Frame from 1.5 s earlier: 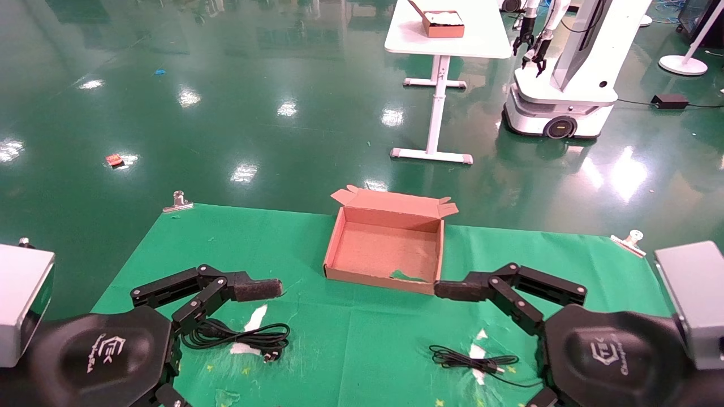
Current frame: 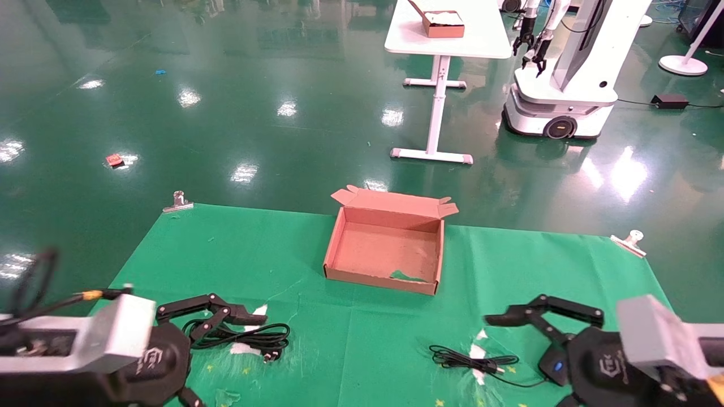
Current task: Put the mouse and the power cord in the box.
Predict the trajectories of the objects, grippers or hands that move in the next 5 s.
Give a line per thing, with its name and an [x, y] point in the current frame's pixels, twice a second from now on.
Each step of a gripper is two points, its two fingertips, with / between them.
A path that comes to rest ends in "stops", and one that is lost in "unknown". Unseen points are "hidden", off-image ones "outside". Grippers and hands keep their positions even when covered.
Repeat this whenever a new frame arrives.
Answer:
black wired mouse: [560, 364] [560, 364] [560, 364] [560, 364] [560, 364] [560, 364] [559, 359] [558, 341] [540, 319] [452, 281] [399, 258]
black bundled power cord: [236, 338] [236, 338] [236, 338] [236, 338] [236, 338] [236, 339] [237, 330] [243, 280] [250, 220] [269, 121] [298, 86]
robot's left gripper: [263, 398]/[266, 325] [245, 364]/[252, 313] [232, 366]/[242, 320] [227, 359]/[238, 315] [227, 358]/[237, 316] [232, 352]/[239, 322] [236, 344]/[239, 331] [238, 326]/[238, 321] [256, 194]/[255, 190] [286, 69]/[283, 65] [289, 105]/[286, 101]
robot's right gripper: [487, 381]/[490, 311] [507, 358]/[507, 307] [499, 366]/[494, 319] [488, 367]/[484, 321] [486, 366]/[482, 323] [483, 358]/[480, 330] [480, 349]/[479, 339] [482, 332]/[482, 329] [502, 218]/[501, 216] [424, 167]/[424, 165] [403, 230]/[403, 228]

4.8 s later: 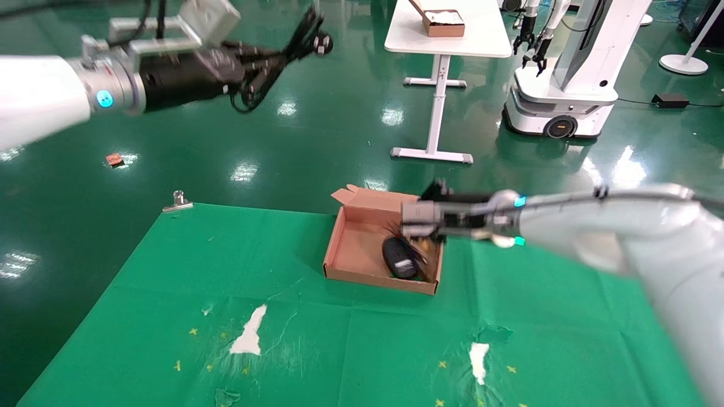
black bundled power cord: [281, 61] [325, 124] [370, 187] [380, 213] [381, 230] [382, 246] stops
robot's left gripper: [285, 80]/[282, 76] [305, 145]/[303, 141] [360, 189]/[358, 185] [406, 241]/[404, 237] [391, 213]/[389, 209] [392, 216]/[387, 209] [391, 237]/[377, 217] [372, 256]/[349, 220] [333, 296]/[314, 239] [280, 389]/[277, 294] outside/[270, 307]
robot's right gripper: [408, 208]/[408, 206] [406, 232]/[406, 229] [479, 188]/[481, 179] [543, 166]/[550, 136] [547, 184]/[554, 139] [543, 187]/[552, 137] [511, 193]/[528, 142] [482, 212]/[503, 159] [459, 260]/[478, 198] [443, 367]/[451, 276] [442, 403]/[446, 300]

